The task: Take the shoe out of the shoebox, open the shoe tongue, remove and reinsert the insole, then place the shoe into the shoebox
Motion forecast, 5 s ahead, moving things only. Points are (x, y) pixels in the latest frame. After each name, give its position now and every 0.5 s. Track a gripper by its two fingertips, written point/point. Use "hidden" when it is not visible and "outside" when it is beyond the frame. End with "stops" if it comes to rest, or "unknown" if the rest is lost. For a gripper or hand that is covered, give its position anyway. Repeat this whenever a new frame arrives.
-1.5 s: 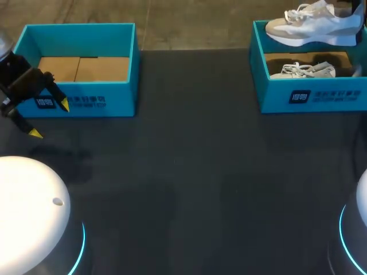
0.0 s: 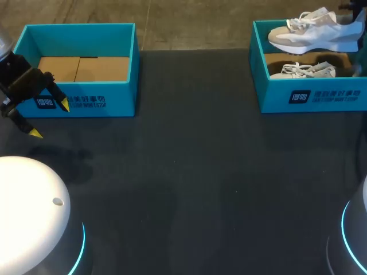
white sneaker: (317, 33) (317, 33) (316, 36) (313, 41) (311, 45) (309, 48) (306, 50) stops
robot's right gripper: (362, 33)/(366, 32) (361, 32)/(366, 31) (360, 35)/(364, 34) (356, 40)/(360, 39) (352, 45)/(357, 44) (349, 49)/(353, 48) (344, 52)/(349, 51) (343, 56)/(347, 55) (341, 56)/(345, 56) (336, 58)/(351, 55) (331, 52)/(356, 48)

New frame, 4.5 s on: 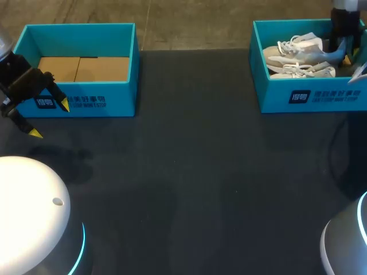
robot's left gripper: (65, 112)/(42, 136) (65, 112)/(42, 136) (65, 112)/(42, 136) (65, 112)/(42, 136) (65, 112)/(42, 136) (65, 112)/(42, 136) (65, 112)/(42, 136) (60, 108)/(40, 132) (44, 90)/(38, 114) (35, 83)/(44, 102) (22, 69)/(45, 80)
robot's right gripper: (336, 58)/(351, 55) (331, 52)/(356, 48) (330, 38)/(356, 36) (324, 36)/(350, 35) (317, 45)/(346, 45) (320, 55)/(351, 57) stops

